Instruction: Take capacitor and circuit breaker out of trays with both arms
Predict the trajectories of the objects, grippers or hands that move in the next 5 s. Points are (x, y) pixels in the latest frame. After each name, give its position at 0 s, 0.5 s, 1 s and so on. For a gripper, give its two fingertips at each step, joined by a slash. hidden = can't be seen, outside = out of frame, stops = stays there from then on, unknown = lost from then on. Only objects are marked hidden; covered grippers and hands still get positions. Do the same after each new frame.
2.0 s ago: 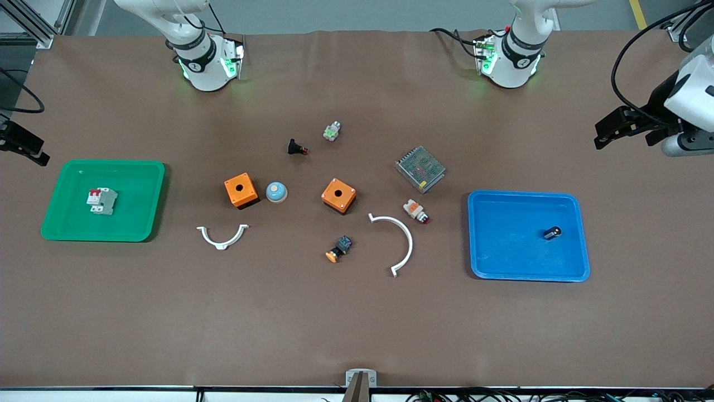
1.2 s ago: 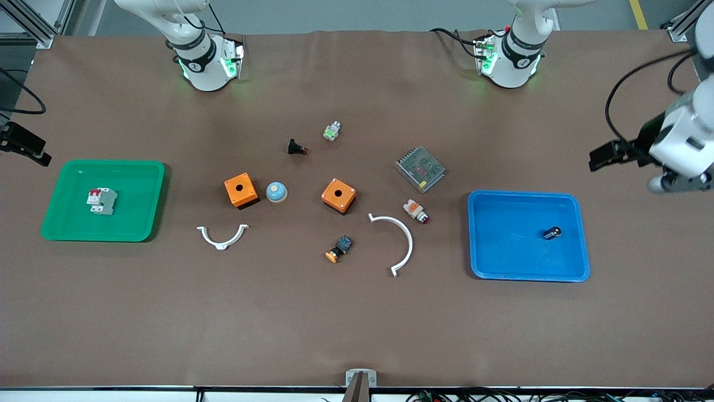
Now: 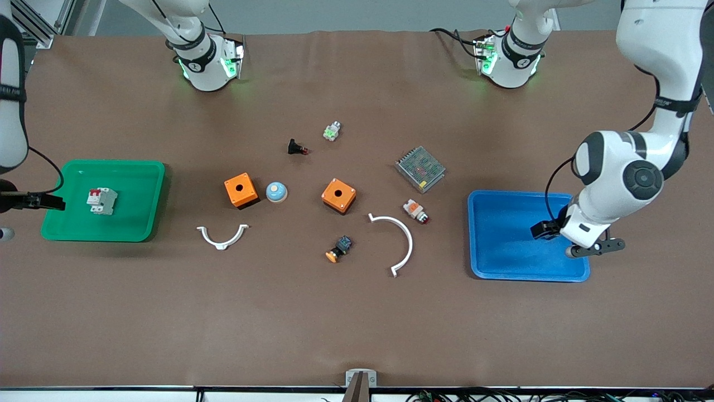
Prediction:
white circuit breaker with red switches: (102, 201) (102, 201) (102, 201) (102, 201) (102, 201) (92, 199) (85, 193) (179, 192) (252, 200) (282, 209) (292, 212)
small black capacitor: (552, 232) hidden (552, 232) (552, 232) (552, 232) (552, 231) (543, 225) (490, 217) (438, 214) (403, 217) (382, 203)
robot's left gripper: (536, 236)/(566, 231) (530, 240)/(556, 234) (543, 238)/(567, 232) (541, 236)/(563, 230) (544, 235)/(556, 232) (547, 236)/(557, 233) (541, 228)/(552, 225) (490, 222)/(500, 218) (436, 215)/(446, 210) (405, 224)/(414, 218) (387, 203)/(395, 197)
robot's right gripper: (22, 204)/(61, 206) (48, 215)/(81, 215) (74, 203)/(102, 204) (82, 198)/(106, 199) (92, 197)/(103, 197) (81, 196)/(93, 196) (63, 188)/(79, 188) (177, 179)/(193, 181) (247, 198)/(261, 199) (277, 203)/(289, 205) (287, 209)/(299, 211)

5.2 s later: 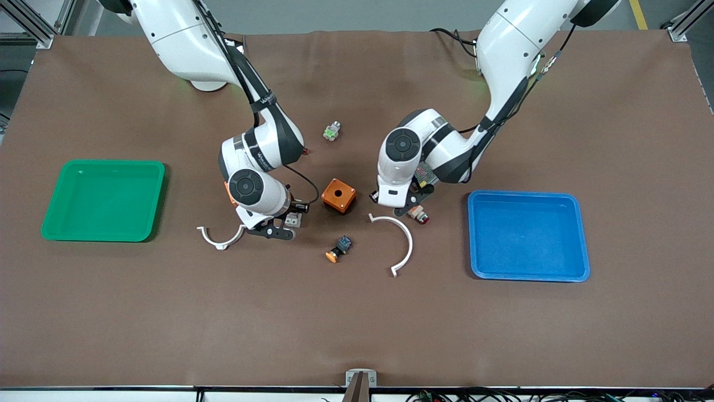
robot's left gripper: (384, 197)/(392, 191) (376, 189)/(384, 183) (373, 202)/(393, 185) (443, 233)/(470, 212) (540, 228)/(577, 212) (582, 203)/(623, 189) (590, 185)/(634, 173) (615, 160)/(660, 155) (614, 150)/(659, 146) (614, 148)/(659, 144) (601, 146)/(647, 144)
robot's right gripper: (285, 207)/(300, 210) (244, 166)/(277, 173) (156, 146)/(191, 153) (89, 148)/(125, 151) (34, 148)/(78, 152) (14, 152)/(61, 156) (9, 161)/(55, 166) (8, 161)/(54, 167) (14, 162)/(59, 167) stops

